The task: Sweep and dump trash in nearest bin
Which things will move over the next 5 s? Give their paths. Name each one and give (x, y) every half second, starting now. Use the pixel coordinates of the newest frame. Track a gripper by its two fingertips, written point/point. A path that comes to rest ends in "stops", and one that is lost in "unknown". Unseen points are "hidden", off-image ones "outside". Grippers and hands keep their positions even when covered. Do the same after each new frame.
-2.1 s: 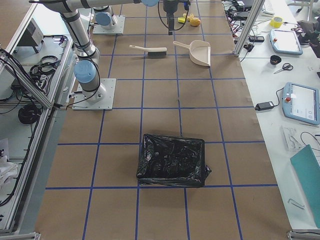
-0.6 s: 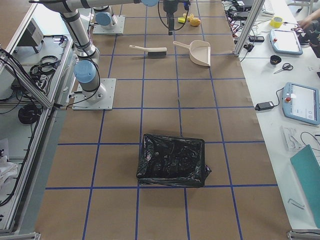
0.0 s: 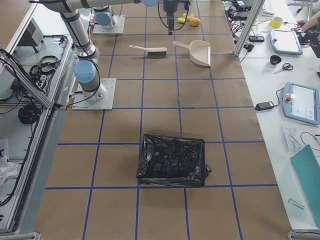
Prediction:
robot's left gripper: outside outside outside outside/(180, 3) (187, 3)/(187, 9) (192, 13)/(192, 20) (192, 25)/(193, 32) (188, 34)/(188, 41) (183, 40)/(182, 48) (181, 43)/(180, 50) (180, 46)/(180, 49)
robot's right gripper: (169, 25)/(170, 35) (168, 26)/(169, 36) (158, 26)/(158, 35) (144, 33)/(145, 42) (140, 42)/(140, 50) (138, 44)/(139, 51) (137, 46)/(138, 52) stops

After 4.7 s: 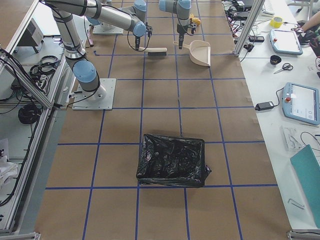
white hand brush with black bristles: (153, 51) (153, 51) (153, 51) (158, 48) (163, 44) (169, 41) (172, 41) (174, 40) (176, 40) (177, 39) (177, 35)
beige dustpan: (198, 52) (198, 52) (201, 48) (200, 37) (199, 26) (198, 14) (195, 11) (191, 8) (188, 5) stops
robot's left gripper: (180, 45)/(180, 50) (180, 46)/(180, 48) (182, 41)/(181, 43) (185, 26)/(184, 28) (187, 12)/(185, 14) (187, 1)/(184, 2) outside outside outside outside outside
robot's right gripper: (137, 49)/(137, 51) (137, 49)/(137, 51) (137, 48)/(137, 50) (140, 46)/(139, 48) (147, 40)/(146, 42) (154, 34)/(153, 36) (160, 32)/(159, 34) (163, 33)/(161, 34) (163, 33)/(161, 34) (162, 33)/(161, 34) (163, 29)/(162, 31)

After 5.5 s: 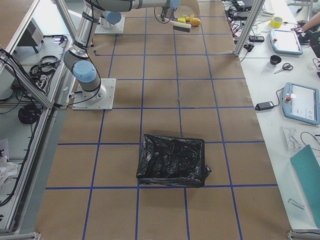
white hand brush with black bristles: (179, 25) (182, 24) (184, 23) (185, 22) (185, 20) (184, 17) (184, 21) (185, 24) (188, 26) (195, 26) (196, 25)
beige dustpan: (187, 8) (189, 9) (190, 10) (190, 10) (191, 11) stops
orange bread roll: (195, 22) (195, 22) (196, 22) (196, 21) (199, 21) (202, 22) (201, 23) (201, 24) (201, 24) (201, 24) (200, 22)
robot's left gripper: outside outside outside outside outside outside/(186, 0) (190, 3)/(186, 3) stops
robot's right gripper: (164, 20)/(163, 22) (167, 18)/(166, 20) (170, 19)/(169, 21) (173, 18)/(172, 20) (171, 18)/(171, 20) (169, 21)/(170, 23) (169, 19)/(169, 21) (169, 20)/(169, 23) (173, 23)/(172, 25) (181, 23)/(180, 25) (183, 22)/(182, 24)

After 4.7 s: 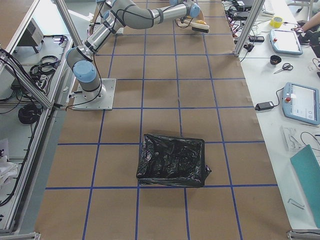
white hand brush with black bristles: (198, 26) (195, 24) (192, 22) (190, 20) (188, 19) (188, 21) (185, 27) (177, 34) (167, 41) (156, 46) (154, 48)
beige dustpan: (191, 13) (191, 13) (191, 13) (191, 14) (191, 15) (191, 15) (191, 14) (190, 13) (188, 9) (186, 4) hidden
yellow sponge: hidden hidden hidden hidden (183, 15) (183, 15) (183, 15) (182, 14) (180, 9) (178, 2) hidden
orange bread roll: (201, 23) (199, 20) (198, 17) (197, 16) (196, 15) (195, 15) (195, 15) (194, 14) (192, 9) (190, 2) hidden
small yellow pastry piece: hidden hidden hidden hidden (190, 14) (190, 15) (189, 14) (189, 13) (187, 8) (184, 2) hidden
robot's left gripper: (188, 2)/(185, 3) (188, 2)/(185, 3) (188, 2)/(185, 3) (188, 2)/(185, 3) (188, 2)/(185, 3) (188, 2)/(185, 3) (188, 2)/(185, 3) (188, 2)/(184, 2) outside outside outside
robot's right gripper: (183, 22)/(182, 24) (182, 22)/(181, 25) (179, 23)/(179, 26) (175, 21)/(176, 24) (173, 22)/(174, 24) (173, 24)/(174, 26) (174, 26)/(175, 28) (166, 30)/(167, 32) (148, 42)/(148, 44) (140, 43)/(139, 45) (138, 44)/(138, 47)

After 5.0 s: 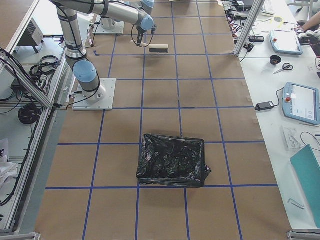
robot's right gripper: (138, 44)/(138, 47) (138, 45)/(138, 47) (138, 46)/(138, 48) (138, 46)/(138, 49) (138, 47)/(138, 49) (138, 46)/(138, 49) (139, 45)/(138, 49) (144, 40)/(143, 45) (155, 27)/(155, 32) (165, 18)/(167, 25) (164, 22)/(167, 31)

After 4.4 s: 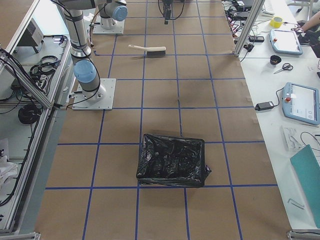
beige dustpan: hidden hidden hidden hidden hidden (204, 3) (204, 8) (203, 16) (201, 28) (204, 37) (206, 43)
robot's left gripper: outside outside outside outside outside outside outside/(186, 2) (183, 9)/(183, 11) (182, 19)/(181, 22) (185, 30)/(184, 33) (187, 36)/(186, 39)
robot's right gripper: (164, 18)/(165, 25) (165, 21)/(168, 30) (163, 27)/(165, 36) (170, 27)/(172, 36) stops

